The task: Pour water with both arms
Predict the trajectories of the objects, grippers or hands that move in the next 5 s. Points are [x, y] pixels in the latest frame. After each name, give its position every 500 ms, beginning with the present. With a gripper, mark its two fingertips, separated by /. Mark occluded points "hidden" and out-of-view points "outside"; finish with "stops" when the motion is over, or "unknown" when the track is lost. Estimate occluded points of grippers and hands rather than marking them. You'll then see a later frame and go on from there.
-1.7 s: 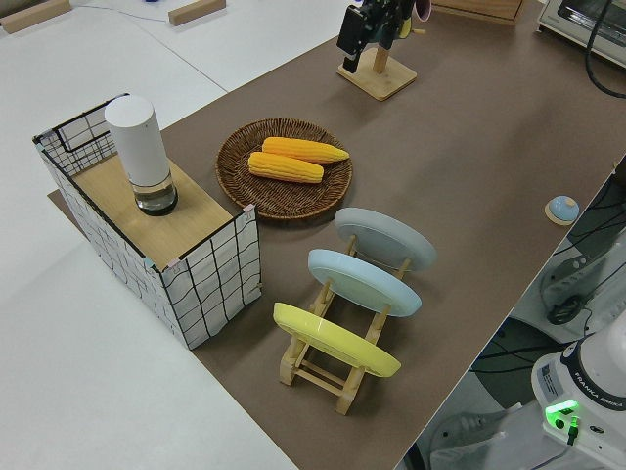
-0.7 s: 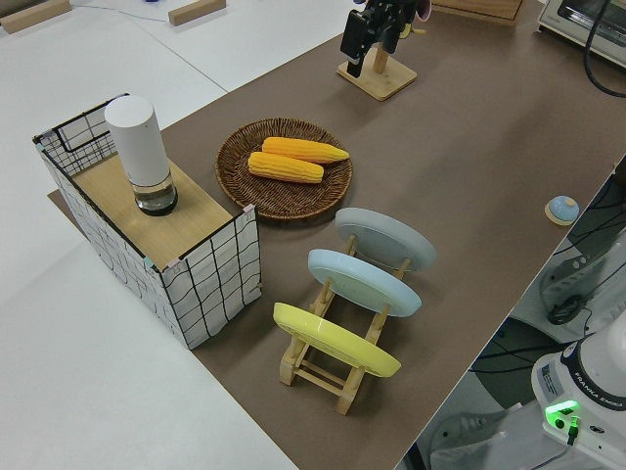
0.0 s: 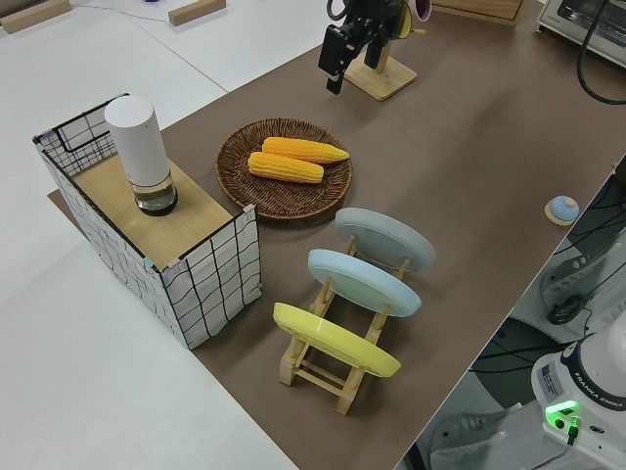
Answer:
robot's left gripper: [361, 76]/[324, 98] [333, 109]/[287, 133] [296, 139]/[244, 171] [268, 151]/[213, 186] [223, 161]/[164, 198] [193, 155]/[142, 196] [180, 148]/[134, 191] [177, 147]/[134, 188] [179, 153]/[133, 189] [176, 144]/[129, 177] [164, 139]/[117, 172]
robot's right gripper: outside outside/[485, 8] [457, 3]/[452, 20] outside/[435, 13] outside/[424, 3] outside outside outside outside outside outside

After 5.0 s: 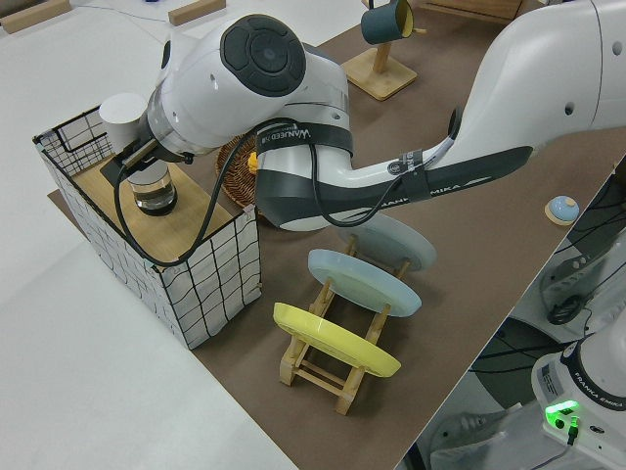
white and clear water bottle: [139, 154] [136, 153] [133, 152] [133, 144] [134, 126] [165, 106] [216, 83] [267, 60] [309, 57] [342, 69] [370, 84]
pink mug: hidden hidden hidden [457, 12] [475, 36] [476, 70] [467, 112] [457, 154] [454, 167] stops
robot's left gripper: [164, 139]/[117, 172] [151, 145]/[118, 171] [148, 146]/[119, 170] [143, 147]/[112, 171] [151, 115]/[118, 140] [181, 85]/[149, 112] [224, 44]/[194, 70] [272, 41]/[247, 65] [318, 49]/[298, 71] [342, 65]/[324, 87] [368, 84]/[351, 105]
robot's right gripper: outside outside outside outside [492, 33]/[492, 34] [493, 79]/[493, 79] [484, 120]/[483, 120] [475, 152]/[474, 153] [475, 150]/[466, 152] [484, 119]/[457, 123] [500, 53]/[472, 56]

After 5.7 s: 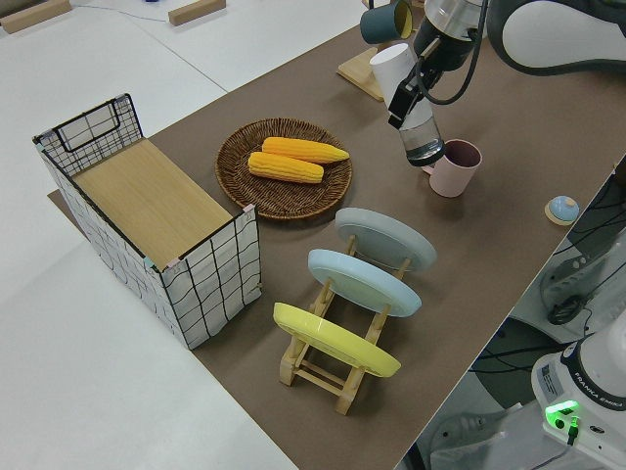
white and clear water bottle: [408, 104] [440, 117] [472, 130] [502, 143] [502, 153] [502, 164] stops
robot's left gripper: [428, 109]/[411, 127] [464, 123]/[447, 140] [496, 138]/[477, 152] [507, 145]/[489, 158] [510, 159]/[491, 172] [508, 171]/[489, 184] stops

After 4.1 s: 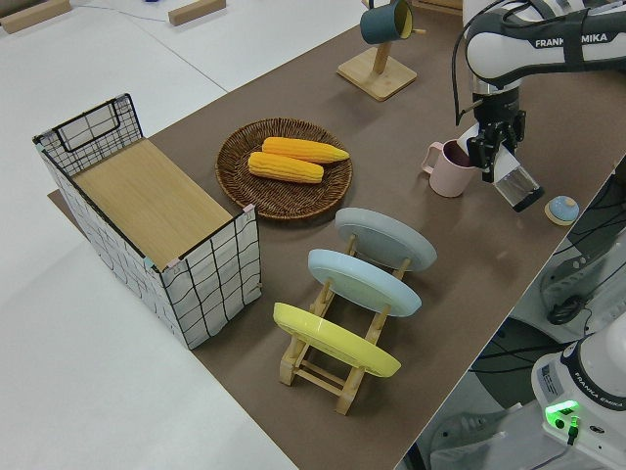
white and clear water bottle: [500, 166] [502, 165] [504, 163] [504, 162] [503, 161] [502, 161] [502, 161] [503, 160] [505, 158] [506, 155] [508, 153]
robot's left gripper: [506, 168]/[489, 181] [507, 168]/[491, 181] [508, 168]/[492, 181] [508, 162]/[492, 175] [508, 163]/[493, 176] [508, 163]/[493, 176] [508, 163]/[493, 176] [509, 163]/[494, 176] [510, 160]/[495, 173] stops

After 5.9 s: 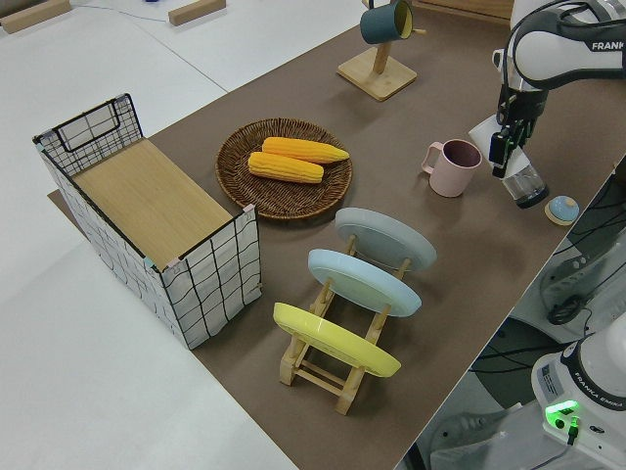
white and clear water bottle: [509, 161] [485, 162] [462, 164] [422, 150] [378, 120] [334, 86] [295, 61] [247, 58] [187, 72] [158, 113] [145, 129]
robot's left gripper: [511, 163]/[498, 176] [488, 163]/[480, 177] [464, 164]/[457, 180] [427, 151]/[420, 170] [374, 120]/[366, 143] [328, 78]/[319, 104] [284, 50]/[273, 76] [238, 50]/[221, 75] [191, 66]/[166, 91] [168, 106]/[138, 134] [154, 128]/[121, 154]

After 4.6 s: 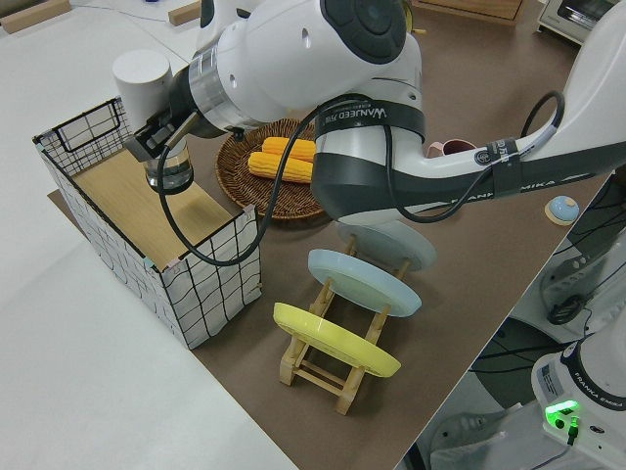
white and clear water bottle: [154, 121] [143, 131] [134, 140] [134, 149] [134, 158] [134, 164] stops
robot's left gripper: [165, 115]/[134, 142] [150, 127]/[117, 153] [146, 138]/[113, 163] [147, 157]/[115, 182] [146, 158]/[115, 182] [154, 148]/[106, 185] [149, 152]/[101, 190] [166, 144]/[120, 184] [191, 144]/[144, 188] [255, 115]/[216, 159] [317, 77]/[281, 112]

